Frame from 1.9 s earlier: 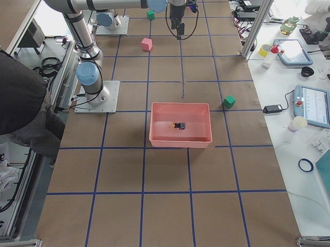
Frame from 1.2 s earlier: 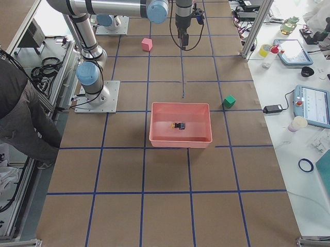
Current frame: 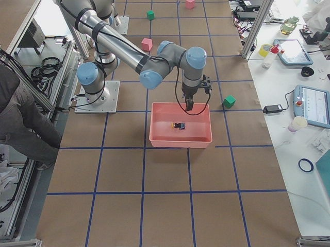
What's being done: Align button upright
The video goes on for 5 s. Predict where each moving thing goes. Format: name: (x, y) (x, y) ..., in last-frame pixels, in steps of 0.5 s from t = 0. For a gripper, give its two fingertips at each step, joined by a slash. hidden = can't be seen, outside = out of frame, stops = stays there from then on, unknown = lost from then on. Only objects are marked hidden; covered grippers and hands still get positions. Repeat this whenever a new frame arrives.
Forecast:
robot's right gripper: (186, 96)/(188, 110) (183, 106)/(183, 119) (182, 109)/(182, 122) (182, 112)/(183, 125) (185, 117)/(185, 130) (186, 119)/(186, 132) (186, 119)/(186, 132) (185, 119)/(185, 132) (183, 119)/(183, 132) (182, 122)/(183, 131) (183, 123)/(183, 129)

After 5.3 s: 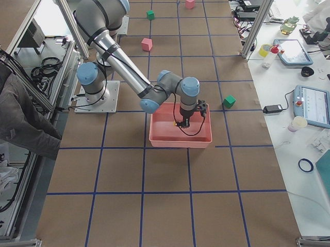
yellow-capped black push button: (181, 124) (186, 102) (190, 80) (186, 60) (183, 53) (181, 50) stops
robot's right gripper: (185, 122)/(185, 127) (190, 107)/(191, 112) (195, 76)/(197, 81) (190, 55)/(191, 60) (188, 48)/(188, 52) (184, 47)/(185, 51) (183, 47)/(184, 51) (183, 47)/(184, 51) (183, 46)/(184, 51) (185, 35)/(187, 44) (186, 29)/(187, 39)

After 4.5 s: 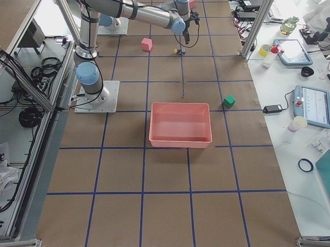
robot's left gripper: outside outside outside (183, 4)/(185, 11) (185, 21)/(187, 27) (182, 37)/(184, 44) (179, 44)/(181, 51) (177, 46)/(179, 53) (178, 47)/(179, 52) stops
robot's right gripper: (185, 35)/(187, 44) (186, 29)/(187, 39) (183, 19)/(183, 30) stops

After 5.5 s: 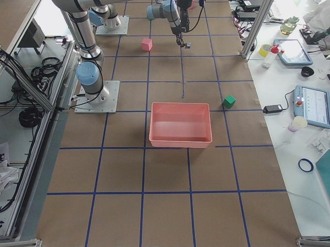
robot's left gripper: (183, 43)/(183, 47) (183, 38)/(185, 41) (183, 41)/(188, 42) (185, 42)/(190, 43) (181, 48)/(186, 49) (182, 48)/(187, 48) (180, 48)/(188, 49) (184, 39)/(196, 40) (185, 18)/(197, 20) (178, 3)/(189, 6) outside/(183, 1)

